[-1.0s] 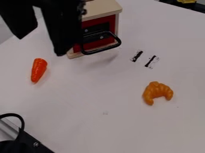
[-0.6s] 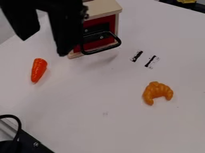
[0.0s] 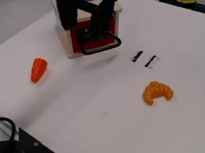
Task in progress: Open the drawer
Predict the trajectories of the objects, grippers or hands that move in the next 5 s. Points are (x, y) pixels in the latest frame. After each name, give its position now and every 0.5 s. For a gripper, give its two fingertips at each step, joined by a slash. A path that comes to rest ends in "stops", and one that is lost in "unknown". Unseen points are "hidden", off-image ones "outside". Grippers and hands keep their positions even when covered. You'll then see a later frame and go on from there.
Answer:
red-front wooden drawer with black handle: (89, 27) (89, 27) (89, 27) (89, 27) (89, 27) (89, 27) (90, 29) (91, 31) (92, 33) (96, 38) (98, 42)
black robot gripper: (70, 28)/(97, 39) (94, 32)/(111, 47) (101, 40)/(116, 55) (103, 45)/(116, 60) (101, 46)/(112, 60) (102, 48)/(111, 60) (104, 51)/(111, 60) (106, 54)/(111, 60) (109, 57)/(111, 61) (114, 64)/(116, 68) (117, 68)/(120, 73)

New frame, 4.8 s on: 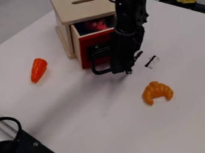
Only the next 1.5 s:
red-front wooden drawer with black handle: (97, 41) (99, 43) (102, 48) (103, 50)
black robot gripper: (116, 67)/(119, 72) (118, 70)/(121, 74) (127, 75)/(130, 81) (131, 69)/(138, 85)

